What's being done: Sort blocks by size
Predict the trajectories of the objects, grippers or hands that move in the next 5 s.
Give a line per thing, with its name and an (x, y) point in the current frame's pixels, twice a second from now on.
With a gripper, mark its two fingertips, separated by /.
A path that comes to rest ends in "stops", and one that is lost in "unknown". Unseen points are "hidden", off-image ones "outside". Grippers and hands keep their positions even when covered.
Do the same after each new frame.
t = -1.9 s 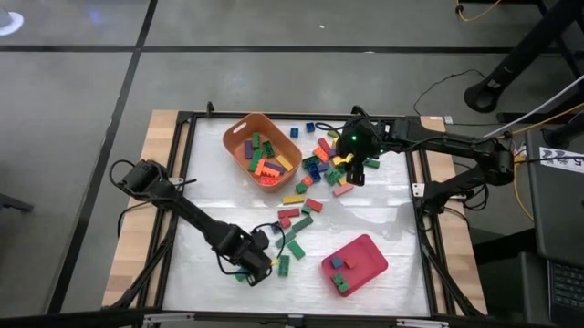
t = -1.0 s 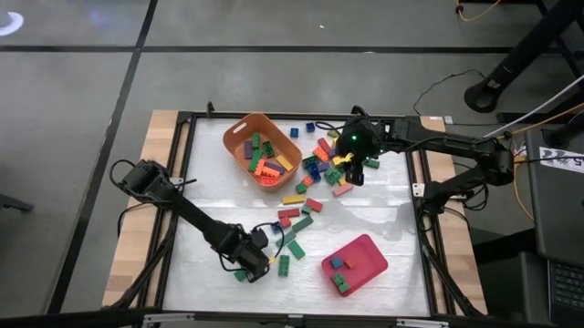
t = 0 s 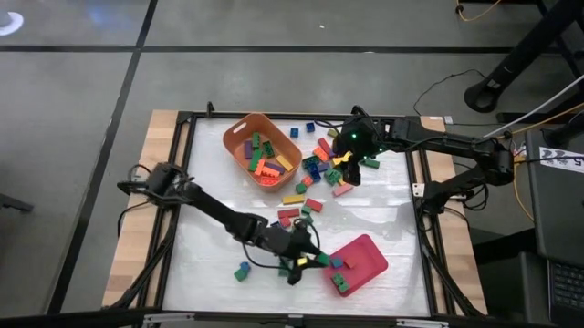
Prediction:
small green block: (322, 260) (335, 263) (337, 264) (337, 264) (337, 264) (337, 264) (337, 264) (337, 264) (337, 264) (337, 264) hidden
robot's left gripper: (324, 258)/(323, 266) (337, 257)/(335, 269) (315, 235)/(314, 247) (286, 195)/(287, 206) (261, 184)/(263, 194) (255, 186)/(256, 196) stops
robot's right gripper: (334, 168)/(334, 158) (333, 172)/(334, 161) (321, 190)/(321, 179) (307, 204)/(308, 193) (303, 203)/(305, 193) (303, 211)/(306, 201) (304, 214)/(307, 204) (305, 214)/(308, 204) (306, 213)/(306, 210) (316, 217)/(316, 214) (340, 254)/(340, 250)

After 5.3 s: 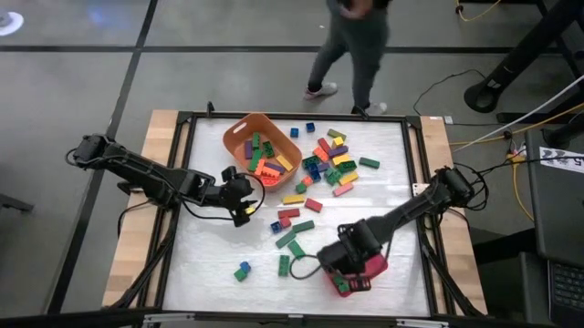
robot's left gripper: (254, 191)/(257, 200) (247, 222)/(246, 232) (247, 256)/(241, 266) (240, 266)/(239, 276) (235, 268)/(239, 276) (234, 268)/(238, 276) (238, 268)/(242, 276) (239, 267)/(243, 275) (242, 270)/(246, 279) stops
robot's right gripper: (350, 268)/(349, 263) (347, 267)/(346, 256) (344, 265)/(343, 252) (339, 265)/(339, 253) (340, 265)/(338, 252) (338, 266)/(336, 253) (338, 266)/(336, 253) (337, 267)/(335, 254) (336, 267)/(335, 254) (336, 267)/(335, 255) (334, 263)/(332, 250)

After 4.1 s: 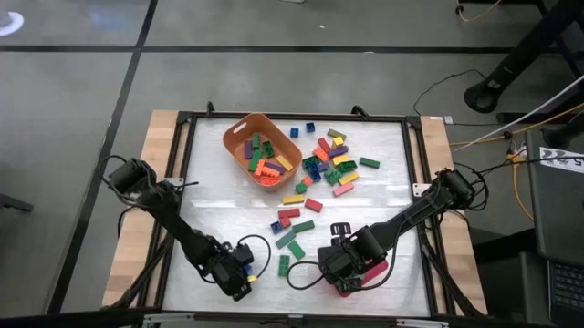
small green block: hidden hidden hidden (273, 251) (318, 249) (336, 256) (339, 259) stops
robot's left gripper: (243, 271)/(247, 279) (242, 271)/(245, 280) (244, 273)/(246, 280) (275, 250)/(276, 258) (324, 247)/(322, 255) (341, 256)/(339, 264) (341, 256)/(337, 268) (334, 240)/(331, 254) (314, 212)/(311, 226) (303, 200)/(301, 214) (277, 167)/(276, 182)
robot's right gripper: (336, 267)/(335, 254) (336, 267)/(335, 255) (335, 262)/(332, 250) (347, 237)/(345, 225) (355, 209)/(352, 198) (366, 181)/(367, 169) (371, 164)/(375, 155) (368, 161)/(373, 154) (368, 167)/(371, 159) (368, 171)/(371, 164) (364, 162)/(366, 158)

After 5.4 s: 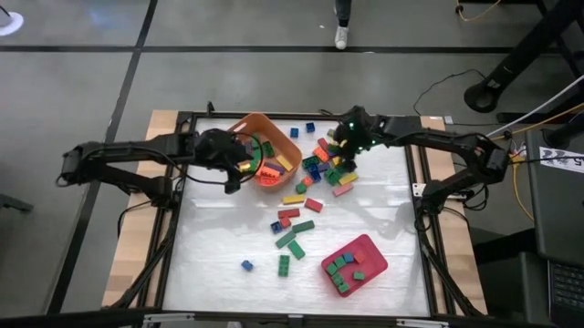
orange plastic basket: (262, 151) (262, 151) (262, 151) (259, 152) (245, 157) (243, 163) (243, 166) (243, 166) (244, 163) (246, 156) (247, 151)
robot's left gripper: (253, 160)/(255, 173) (253, 167)/(255, 179) (257, 172)/(259, 184) (282, 201)/(281, 214) (285, 211)/(284, 223) (287, 210)/(286, 223) (251, 207)/(252, 218) (206, 200)/(214, 209) (207, 175)/(215, 185) (214, 156)/(223, 165) (224, 149)/(233, 159)
robot's right gripper: (333, 155)/(335, 150) (295, 143)/(296, 137) (287, 147)/(289, 139) (290, 144)/(292, 136) (303, 149)/(305, 140) (304, 148)/(306, 140) (300, 152)/(301, 144) (288, 151)/(290, 143) (283, 172)/(284, 164) (280, 175)/(281, 167) (290, 161)/(293, 153)

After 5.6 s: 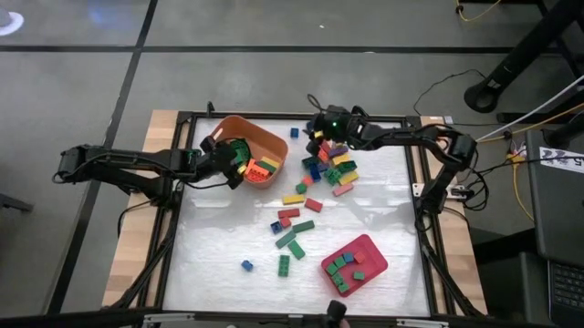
robot's right gripper: (303, 130)/(307, 123) (297, 122)/(301, 115) (288, 128)/(293, 116) (291, 133)/(293, 123) (294, 136)/(296, 126) stops

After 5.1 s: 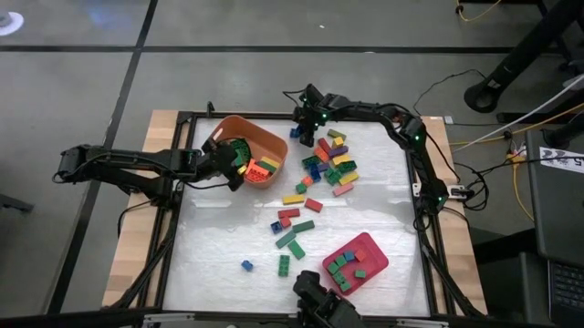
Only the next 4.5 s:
robot's left gripper: (236, 155)/(243, 164) (236, 155)/(243, 164) (236, 155)/(243, 164) (236, 155)/(243, 164) (236, 155)/(243, 165) (236, 155)/(243, 164) (237, 156)/(244, 166) (238, 157)/(245, 167) (241, 167)/(246, 178) (224, 178)/(231, 187)
robot's right gripper: (297, 136)/(298, 130) (305, 144)/(306, 138) (300, 128)/(302, 122) (296, 130)/(302, 121) (292, 136)/(299, 127) (293, 139)/(300, 131) (289, 143)/(295, 136) (293, 146)/(296, 142) (300, 143)/(303, 137) (309, 128)/(312, 121)

